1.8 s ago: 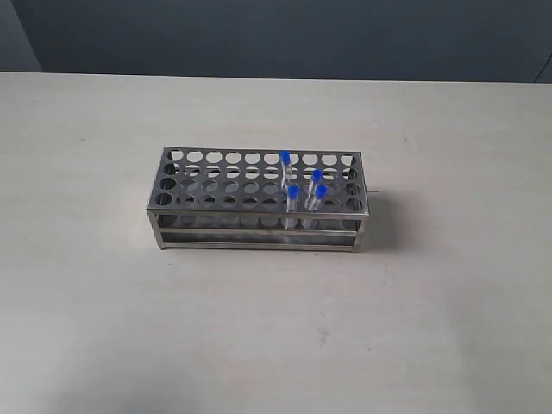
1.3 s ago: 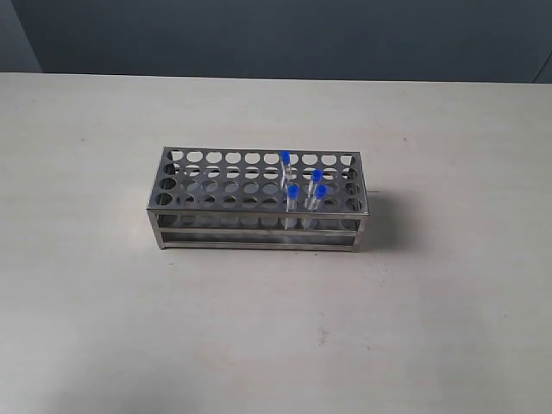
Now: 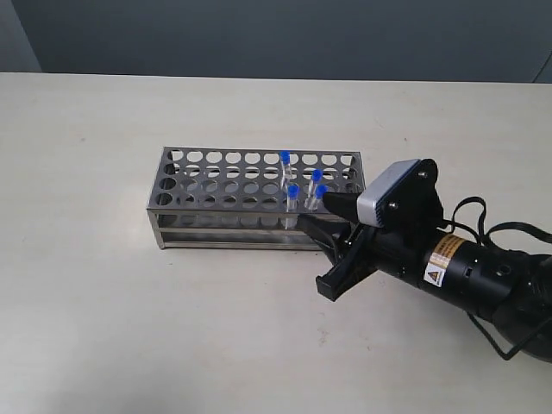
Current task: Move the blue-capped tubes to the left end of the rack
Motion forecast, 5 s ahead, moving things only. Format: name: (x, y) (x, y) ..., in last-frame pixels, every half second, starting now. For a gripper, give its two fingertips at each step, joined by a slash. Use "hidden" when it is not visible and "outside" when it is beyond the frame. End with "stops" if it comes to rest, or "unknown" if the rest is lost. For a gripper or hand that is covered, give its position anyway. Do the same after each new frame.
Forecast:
blue-capped clear tube: (314, 209) (314, 209) (314, 209) (314, 209) (314, 209) (314, 141) (259, 75) (167, 127) (168, 135) (169, 142) (172, 147)
robot's right gripper: (300, 220)/(325, 197) (316, 204)/(343, 186) (305, 193)/(331, 175) (310, 202)/(321, 193) (311, 201)/(320, 194) (323, 148)/(333, 140) (258, 60)/(269, 53) (161, 108)/(170, 100) (170, 151)/(178, 143) (160, 125)/(169, 118) (168, 140)/(177, 133)

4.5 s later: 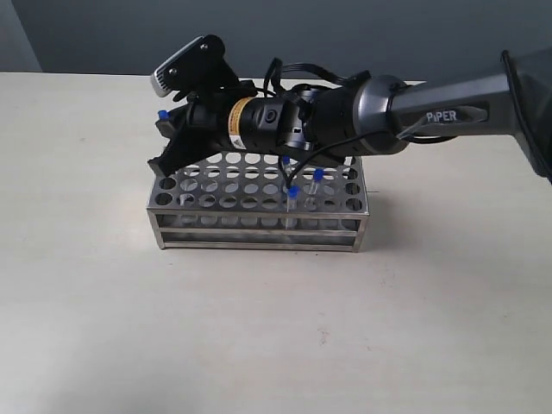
blue-capped clear tube: (169, 142) (172, 148) (172, 158) stops
blue-capped clear tube: (292, 209) (292, 209) (292, 209) (292, 209) (292, 209) (292, 209) (291, 207) (287, 174) (237, 128) (183, 112) (176, 138)
robot's right gripper: (162, 126)/(170, 118) (170, 145)/(178, 138) (161, 157)/(181, 142) (173, 75)/(199, 56) (275, 125)/(301, 111) (270, 188)/(293, 172) (268, 202)/(285, 191) (276, 184)/(284, 178) (217, 77)/(227, 69) (152, 90)/(161, 82) (151, 115)/(160, 107)

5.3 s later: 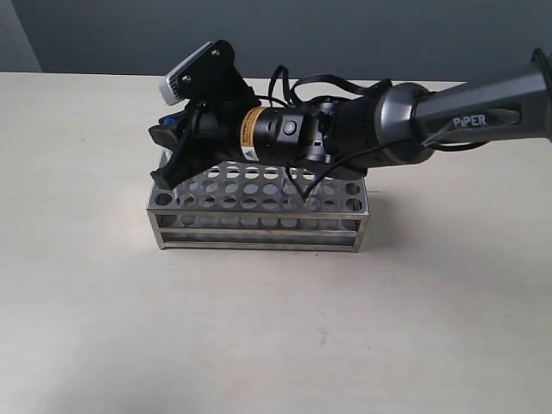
blue-capped clear tube: (174, 150) (169, 157) hidden (172, 179) stops
blue-capped clear tube: (312, 191) (312, 191) (312, 191) (312, 191) (312, 191) (312, 191) (312, 191) (313, 190) (316, 163) (258, 137) (158, 122)
robot's right gripper: (154, 134)/(163, 127) (142, 149)/(151, 141) (130, 140)/(150, 122) (317, 80)/(341, 67) (335, 115)/(359, 103) (335, 116)/(359, 103) (311, 158)/(337, 142) (302, 183)/(329, 167) (310, 170)/(318, 164) (266, 80)/(276, 71) (146, 105)/(155, 96)

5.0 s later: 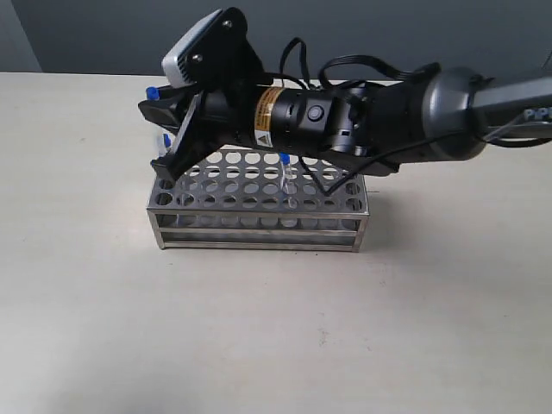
blue-capped clear tube: (158, 122) (144, 131) (144, 146) (162, 173) (172, 191) (173, 192) (173, 192) (173, 192) (173, 192) (173, 192) hidden
blue-capped clear tube: (287, 176) (287, 176) (287, 176) (287, 176) hidden (287, 176) (287, 176) (290, 171) (273, 133) (204, 122) (171, 153)
robot's right gripper: (146, 105)/(155, 96) (136, 113)/(145, 104) (131, 129)/(139, 118) (141, 160)/(149, 150) (153, 171)/(175, 148) (232, 89)/(256, 71) (261, 147)/(291, 128) (274, 160)/(294, 148) (276, 105)/(285, 100) (168, 100)/(178, 91) (131, 132)/(140, 123)

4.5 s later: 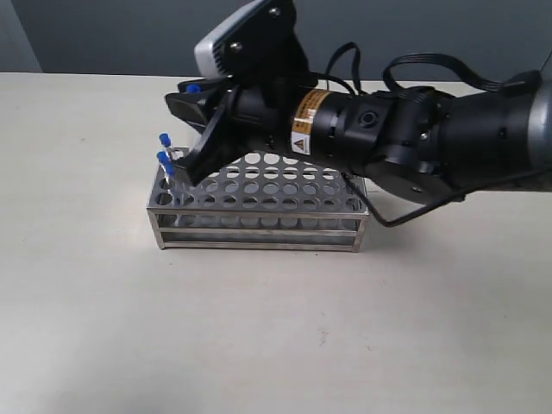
blue-capped clear tube: (204, 122) (171, 153) (162, 160) (158, 161) (158, 161) (164, 164) hidden hidden (167, 204) stops
robot's right gripper: (168, 100)/(178, 91) (131, 132)/(140, 123) (130, 155)/(139, 146) (126, 147)/(135, 138) (132, 149)/(141, 141) (138, 149)/(147, 141) (147, 168)/(155, 160) (140, 181)/(159, 162) (274, 12)/(274, 12) outside outside

